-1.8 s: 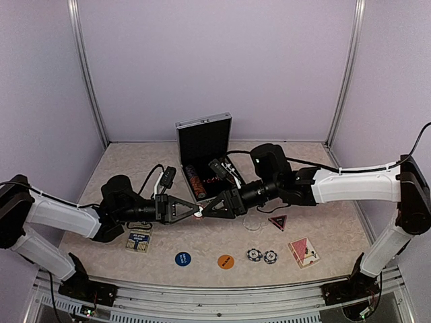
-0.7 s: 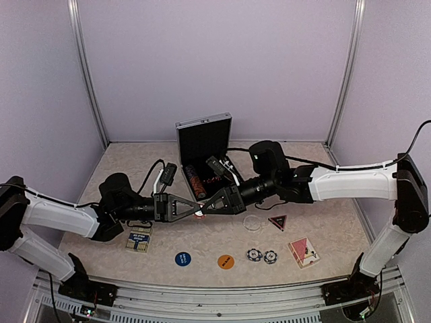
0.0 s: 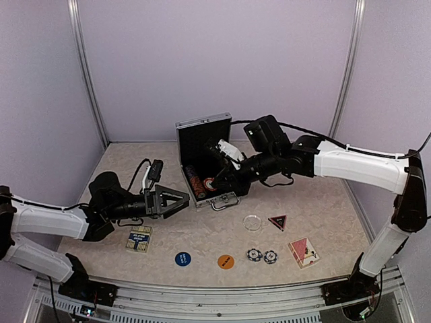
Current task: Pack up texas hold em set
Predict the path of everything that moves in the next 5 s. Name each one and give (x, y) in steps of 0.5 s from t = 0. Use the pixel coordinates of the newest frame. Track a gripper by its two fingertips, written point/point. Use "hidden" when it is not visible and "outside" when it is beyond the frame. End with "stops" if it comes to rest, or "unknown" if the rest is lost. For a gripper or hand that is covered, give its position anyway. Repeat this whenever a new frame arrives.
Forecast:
red poker chip stack: (209, 184) (234, 182) (240, 180) hidden hidden hidden hidden hidden (236, 182) stops
robot's left gripper: (188, 202)/(188, 197) (171, 210)/(173, 204) (165, 211)/(167, 205) (164, 215)/(167, 208) (164, 215)/(168, 208) (165, 216)/(169, 209) (165, 215)/(169, 207) (163, 215)/(169, 206) (156, 191)/(164, 176) (157, 170)/(164, 152) (168, 169)/(172, 151)
robot's right gripper: (214, 184)/(214, 184) (240, 178)/(240, 177) (242, 171)/(242, 170) (241, 182)/(241, 182) (240, 184)/(241, 184) (240, 184)/(241, 176) (242, 179)/(243, 170) (238, 175)/(245, 156) (243, 160)/(253, 152) (247, 163)/(258, 161) (244, 171)/(254, 170)

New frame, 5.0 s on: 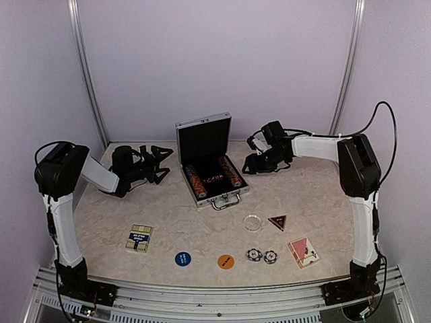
robot's left gripper: (168, 169)/(172, 151) (171, 169)/(173, 151) (172, 168)/(174, 150) (172, 172)/(173, 153) (172, 175)/(174, 157) (170, 177)/(170, 158) (169, 182)/(169, 163) stops
robot's right gripper: (244, 171)/(254, 170) (240, 171)/(250, 172) (244, 178)/(254, 182) (244, 178)/(257, 179) (244, 186)/(257, 184) (242, 184)/(255, 182) (238, 179)/(252, 177) (235, 180)/(249, 178) (238, 182)/(252, 180) (239, 182)/(253, 179) (234, 177)/(248, 175)

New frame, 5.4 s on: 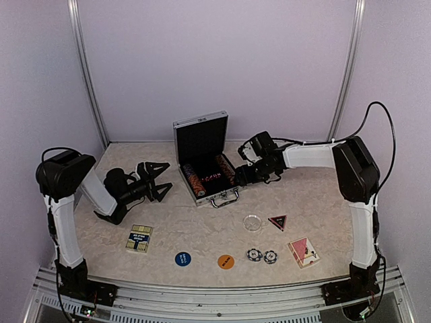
robot's left gripper: (171, 184)/(168, 165) (172, 184)/(169, 165) (171, 185)/(169, 166) (171, 184)/(168, 165) (171, 185)/(168, 166) (171, 185)/(168, 166) (171, 184)/(170, 165) (164, 161)/(175, 146) (144, 192)/(160, 179) (141, 197)/(156, 184) (141, 198)/(157, 185)
robot's right gripper: (235, 182)/(249, 179) (238, 185)/(252, 181) (235, 175)/(250, 171) (238, 185)/(252, 183) (235, 177)/(249, 175) (233, 176)/(248, 174) (241, 164)/(263, 160) (242, 211)/(262, 195) (250, 250)/(266, 229) (247, 261)/(261, 241) (248, 264)/(260, 248)

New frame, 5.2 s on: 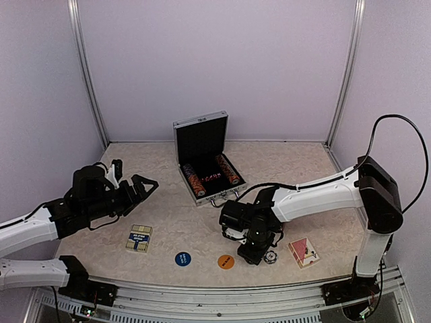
dark blue and white poker chip: hidden hidden hidden (235, 223) (234, 222) hidden hidden hidden hidden hidden (211, 188)
robot's left gripper: (141, 197)/(157, 184) (142, 200)/(155, 187) (153, 202)/(163, 189) (185, 213)/(196, 203) (214, 213)/(223, 205) (225, 218)/(233, 211) (228, 220)/(233, 216) (229, 223)/(231, 222) (230, 225)/(232, 224) (231, 225)/(233, 225) (214, 202)/(216, 201)
robot's right gripper: (249, 263)/(257, 252) (250, 261)/(256, 252) (245, 246)/(252, 237) (235, 231)/(241, 220) (229, 228)/(235, 216) (228, 230)/(234, 218) (229, 230)/(234, 218) (230, 231)/(235, 219) (231, 233)/(236, 221) (231, 235)/(237, 220) (230, 226)/(245, 193)

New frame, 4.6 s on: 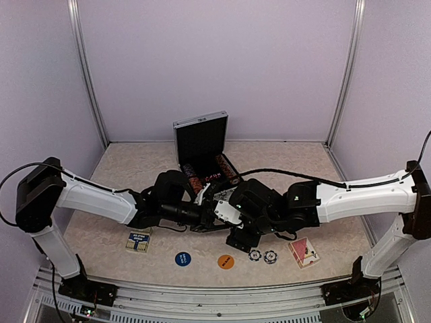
dark blue and white poker chip: hidden (211, 188) (204, 188) (200, 191) (200, 190) (201, 190) (201, 190) (201, 192) hidden hidden hidden
robot's left gripper: (230, 224)/(232, 224) (210, 193)/(212, 193) (203, 180)/(205, 181) (193, 188)/(195, 190) (198, 184)/(200, 186) (201, 185)/(203, 187) (201, 188)/(202, 189) (201, 189)/(203, 192) (198, 190)/(201, 194) (192, 184)/(201, 194) (188, 182)/(201, 195)
robot's right gripper: (228, 241)/(238, 214) (235, 221)/(251, 188) (243, 231)/(258, 198) (245, 233)/(259, 201) (246, 236)/(260, 204) (245, 237)/(260, 205) (244, 238)/(258, 207) (243, 239)/(257, 208) (241, 238)/(256, 206) (240, 236)/(255, 205) (241, 244)/(257, 217)

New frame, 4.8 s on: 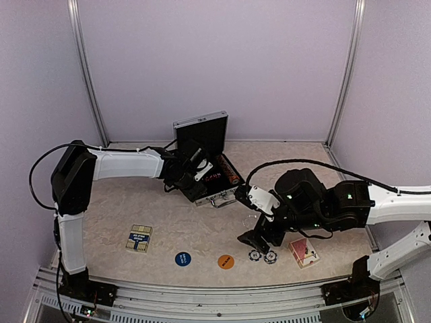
robot's left gripper: (189, 183)/(200, 195) (176, 172)/(199, 186) (171, 187)/(198, 196) (162, 187)/(190, 191) (160, 185)/(188, 188) (162, 189)/(190, 191) (186, 208)/(207, 207) (217, 218)/(230, 216) (230, 221)/(240, 220) (235, 224)/(241, 224) (240, 227)/(240, 227)
robot's right gripper: (239, 238)/(255, 208) (248, 253)/(262, 230) (247, 260)/(260, 239) (250, 261)/(259, 244) (251, 261)/(258, 249) (251, 255)/(256, 246) (242, 237)/(248, 227) (238, 234)/(243, 224) stops

